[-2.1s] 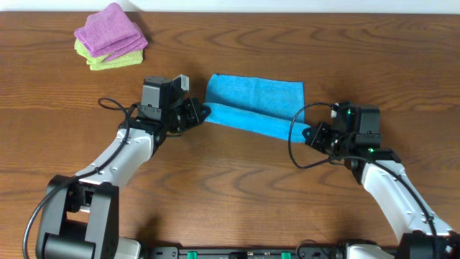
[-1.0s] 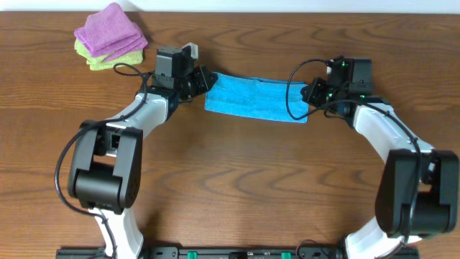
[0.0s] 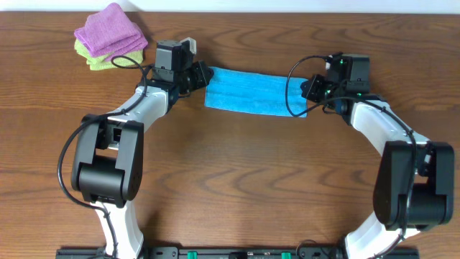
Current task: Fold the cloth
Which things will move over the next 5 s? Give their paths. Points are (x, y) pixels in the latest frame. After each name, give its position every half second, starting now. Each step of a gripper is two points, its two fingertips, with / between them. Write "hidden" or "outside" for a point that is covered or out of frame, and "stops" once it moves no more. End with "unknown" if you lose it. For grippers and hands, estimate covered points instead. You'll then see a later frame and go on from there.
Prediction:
robot's left gripper: (212, 72)/(212, 72) (202, 81)/(220, 75) (201, 89)/(220, 83) (191, 68)/(212, 70) (208, 73)/(209, 73) (219, 87)/(220, 87) (219, 94)/(220, 94) stops
robot's right gripper: (302, 86)/(302, 86) (291, 84)/(314, 96) (290, 96)/(313, 106) (301, 95)/(327, 100) (288, 101)/(317, 102) (302, 108)/(335, 110) (310, 111)/(344, 114) (314, 89)/(342, 98) (291, 97)/(310, 109) (288, 98)/(303, 106) (293, 100)/(295, 101)

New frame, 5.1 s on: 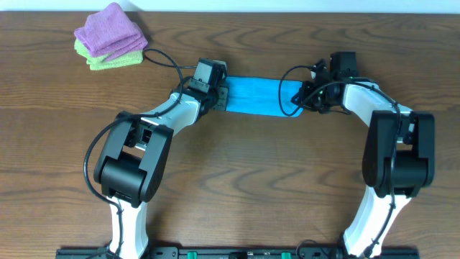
blue cloth: (254, 96) (251, 97) (249, 95) (244, 95) (241, 94) (241, 94) (236, 93) (226, 94) stops
robot's left gripper: (220, 94)/(220, 95) (220, 94)/(220, 95) (220, 95)/(221, 95) (225, 99)/(225, 99) (225, 100)/(225, 100) (211, 79)/(211, 79) (143, 69)/(143, 69) (142, 76)/(142, 75) stops
robot's right gripper: (293, 101)/(293, 101) (285, 102)/(285, 102) (279, 90)/(279, 90) (258, 87)/(258, 87) (259, 86)/(259, 86) (262, 88)/(262, 88) (246, 83)/(246, 83) (225, 91)/(225, 91) (224, 89)/(224, 89) (219, 90)/(227, 90) (204, 89)/(229, 89)

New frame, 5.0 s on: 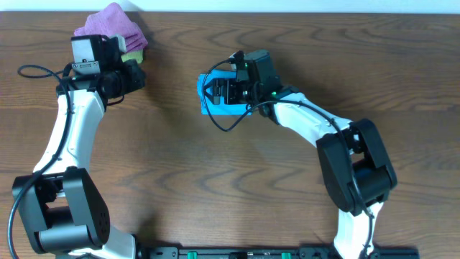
blue cloth: (226, 93) (226, 93) (226, 93) (226, 93) (226, 93) (226, 93) (226, 93) (226, 93) (226, 93) (230, 93) (234, 89)
robot's left gripper: (141, 75)/(145, 74) (143, 81)/(170, 74) (164, 82)/(191, 78) (173, 84)/(201, 82) (175, 82)/(203, 80) (189, 84)/(212, 80) (185, 90)/(207, 83) (188, 96)/(209, 88) (197, 96)/(215, 87) (210, 98)/(222, 92) (216, 93)/(216, 93)
robot's right gripper: (204, 89)/(229, 89) (296, 89)/(328, 86) (353, 149)/(398, 146) (335, 163)/(380, 163) stops

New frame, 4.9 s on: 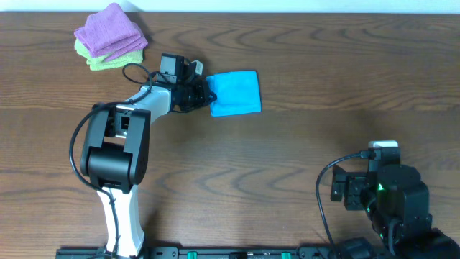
blue cloth: (234, 93) (229, 76) (186, 44) (146, 16) (124, 13) (120, 13) (114, 24) (109, 35) (106, 38) stops
robot's left gripper: (215, 97)/(216, 97) (216, 72)/(217, 72) (184, 17)/(185, 17) (134, 8)/(134, 8) (111, 5)/(112, 4) (109, 5)/(109, 5) (90, 13)/(100, 14) (70, 22)/(103, 21) (70, 22)/(103, 18) (31, 2)/outside (64, 53)/(113, 53)

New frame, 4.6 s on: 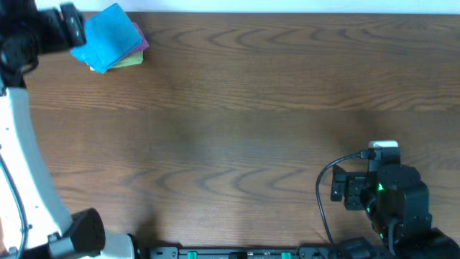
robot's left gripper: (36, 25)/(82, 19) (55, 65)/(111, 68) (39, 101)/(103, 105) (52, 134)/(111, 135) (16, 155)/(86, 152) (62, 144)/(112, 138) (90, 147)/(129, 138) (100, 155)/(135, 145) (102, 161)/(136, 150) (93, 161)/(128, 150) (89, 162)/(125, 151)

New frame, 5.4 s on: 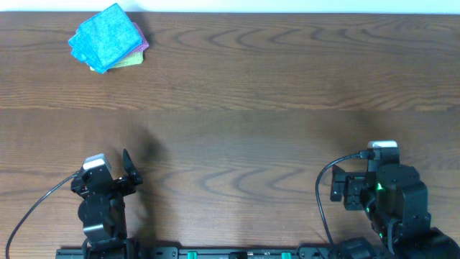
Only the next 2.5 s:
robot's right gripper: (334, 167)/(379, 166) (335, 166)/(381, 163) (336, 154)/(380, 155) (328, 155)/(368, 156) stops

